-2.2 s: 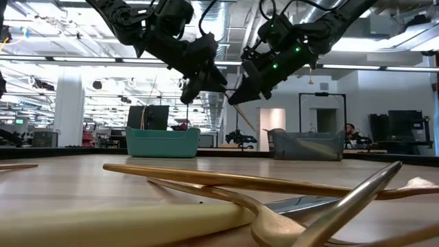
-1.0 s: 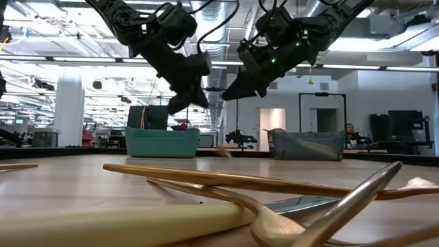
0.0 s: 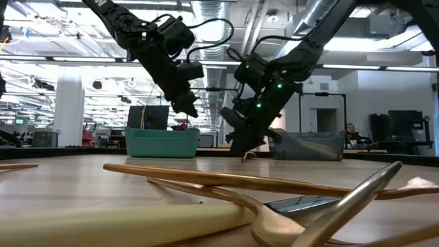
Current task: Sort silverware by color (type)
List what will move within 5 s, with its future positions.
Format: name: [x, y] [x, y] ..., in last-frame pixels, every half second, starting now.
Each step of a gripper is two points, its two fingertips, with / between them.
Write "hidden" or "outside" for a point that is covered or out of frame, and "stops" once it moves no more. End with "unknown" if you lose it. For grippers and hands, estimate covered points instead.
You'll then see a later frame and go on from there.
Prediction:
gold spoon: [246, 156] [249, 157] [257, 157] [265, 158] [271, 158] [273, 126] [261, 117] [257, 108] [255, 104] hidden [154, 113]
robot's left gripper: [196, 114]/[197, 117] [187, 122]/[188, 125] [188, 121]/[190, 124] [185, 125]/[187, 128] [186, 124]/[188, 127] [214, 107]/[216, 107] [238, 86]/[237, 89] [239, 109]/[239, 117] [227, 112]/[227, 113] [180, 101]/[180, 101] [141, 116]/[141, 116]
robot's right gripper: [230, 153]/[235, 154] [246, 164]/[250, 164] [274, 133]/[280, 132] [261, 153]/[273, 153] [269, 165]/[274, 164] [264, 128]/[266, 128] [256, 117]/[257, 117] [246, 107]/[247, 106] [247, 105]/[249, 104] [247, 100]/[253, 98] [249, 102]/[255, 100]

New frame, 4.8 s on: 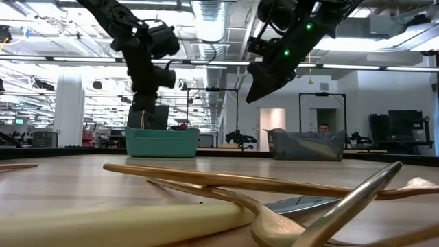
gold spoon: hidden [154, 125] [155, 143] stops
robot's left gripper: [154, 112]/[154, 112] [145, 120]/[145, 122] [142, 115]/[144, 122] [167, 103]/[169, 105] [146, 76]/[143, 69] [120, 75]/[117, 72] [165, 101]/[166, 103] [180, 76]/[188, 79] [182, 85]/[190, 85] stops
robot's right gripper: [247, 101]/[254, 99] [249, 102]/[256, 100] [266, 122]/[273, 120] [294, 139]/[299, 139] [339, 110]/[339, 112] [432, 123]/[432, 125] [375, 111]/[377, 112] outside outside outside outside

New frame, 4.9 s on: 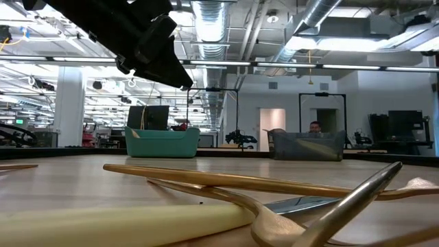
gold spoon: hidden hidden [427, 145] [351, 91] [311, 48] [302, 38] [273, 50] [237, 74] hidden [153, 119] [155, 119]
robot's left gripper: [182, 85]/[190, 85] [182, 85]/[190, 86] [182, 87]/[189, 88] [229, 83]/[238, 78] [280, 54]/[288, 45] [294, 43]/[306, 32] [301, 44]/[302, 43] [210, 77]/[210, 78] [150, 105]/[150, 105] [136, 115]/[135, 116] [144, 117]/[143, 117]
robot's right gripper: outside outside outside [322, 74]/[323, 75] [298, 30]/[299, 31] [294, 26]/[295, 27] [288, 13]/[290, 14] [275, 35]/[282, 36] [276, 37]/[282, 39] [288, 26]/[294, 27] outside/[311, 1]

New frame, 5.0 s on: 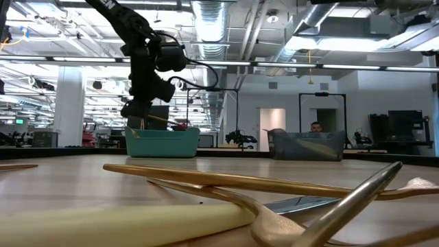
gold spoon: [155, 119] [150, 131] [154, 142] stops
gold fork: hidden hidden hidden hidden hidden hidden [383, 106] [313, 53] [291, 39] [268, 45] [189, 69]
robot's left gripper: [144, 117]/[143, 117] [149, 120]/[147, 123] [152, 100]/[154, 102] [159, 62]/[158, 51] [186, 58]/[188, 51] [190, 51]/[194, 43] [195, 57]/[202, 49] [229, 23]/[234, 7] [270, 9]/outside [277, 11]/[277, 11] [190, 66]/[190, 66]
robot's right gripper: outside/[311, 1] [305, 0]/[309, 5] [275, 94]/[278, 98] [385, 136]/[377, 139] outside outside [364, 103]/[364, 102] [306, 58]/[307, 58] [288, 47]/[289, 47] [284, 48]/[286, 48] [276, 59]/[283, 56]

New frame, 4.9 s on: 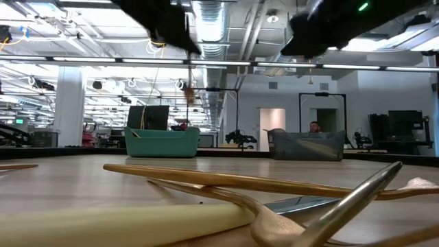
gold fork: [5, 167] [5, 167] [5, 167] [5, 167] [5, 167] [5, 167] [5, 167] [31, 160] hidden hidden hidden
robot's left gripper: [200, 52]/[200, 52] [103, 48]/[103, 48] outside outside [45, 105]/[51, 106] [7, 142]/[9, 151] outside [4, 176]/[3, 177] outside outside outside
robot's right gripper: [283, 50]/[291, 47] [285, 91]/[290, 90] [283, 79]/[287, 79] [288, 68]/[292, 69] [300, 78]/[304, 79] [303, 87]/[307, 87] [303, 106]/[307, 104] [301, 102]/[305, 101] [297, 99]/[301, 99] [292, 101]/[297, 101] [291, 101]/[296, 102]

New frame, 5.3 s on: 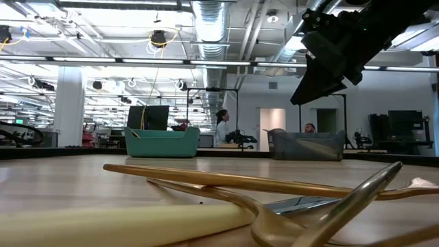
pink plastic basket: hidden hidden [3, 139] [5, 139] [10, 136] [16, 132] [16, 132] [16, 132] [16, 132] [19, 133] [35, 137]
robot's left gripper: outside outside [52, 94]/[47, 97] [101, 72]/[96, 73] outside outside outside [112, 108]/[112, 108] [90, 82]/[90, 82] [61, 143]/[61, 143] [61, 138]/[61, 138]
robot's right gripper: [291, 102]/[296, 102] [292, 102]/[297, 102] [293, 104]/[297, 104] [284, 102]/[289, 103] [285, 102]/[290, 103] [286, 104]/[290, 105] [287, 103]/[292, 105] [294, 104]/[298, 105] [298, 110]/[302, 110] stops

